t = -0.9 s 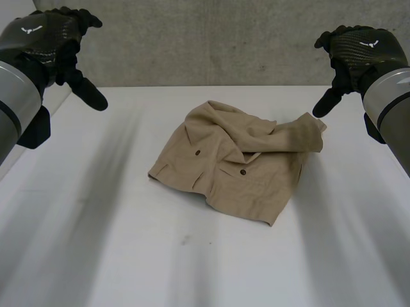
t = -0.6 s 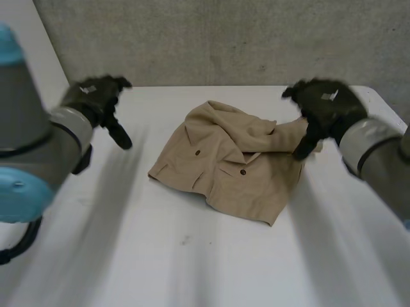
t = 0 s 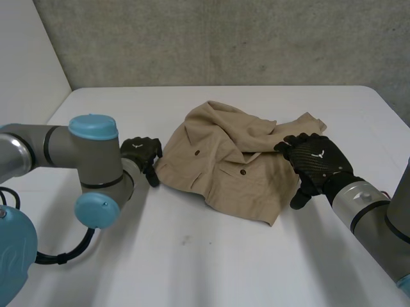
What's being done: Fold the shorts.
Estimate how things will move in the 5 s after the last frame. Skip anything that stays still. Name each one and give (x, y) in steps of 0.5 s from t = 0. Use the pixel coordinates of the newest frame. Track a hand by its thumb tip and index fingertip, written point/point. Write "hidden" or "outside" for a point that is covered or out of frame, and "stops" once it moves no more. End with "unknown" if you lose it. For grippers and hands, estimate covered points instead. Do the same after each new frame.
khaki shorts: (235, 160) (156, 146) (174, 166) (177, 173) (177, 174) (194, 169) (215, 162) (231, 152) (225, 130) (219, 107) (206, 93)
left black-gloved robot hand: (156, 184)/(160, 156) (77, 110)/(69, 86) (227, 153)/(240, 98) (173, 159)/(179, 96) (135, 177)/(136, 116) (130, 177)/(132, 123) (130, 173)/(134, 125) (126, 159)/(132, 118) (110, 108)/(116, 76) (94, 57)/(100, 35) (78, 23)/(82, 9)
right black-gloved robot hand: (294, 205)/(275, 148) (292, 208)/(274, 150) (299, 206)/(283, 148) (285, 204)/(267, 150) (264, 194)/(256, 165) (262, 203)/(252, 172) (264, 216)/(250, 176) (271, 213)/(254, 167) (296, 141)/(284, 105) (322, 70)/(315, 44) (337, 20)/(337, 4)

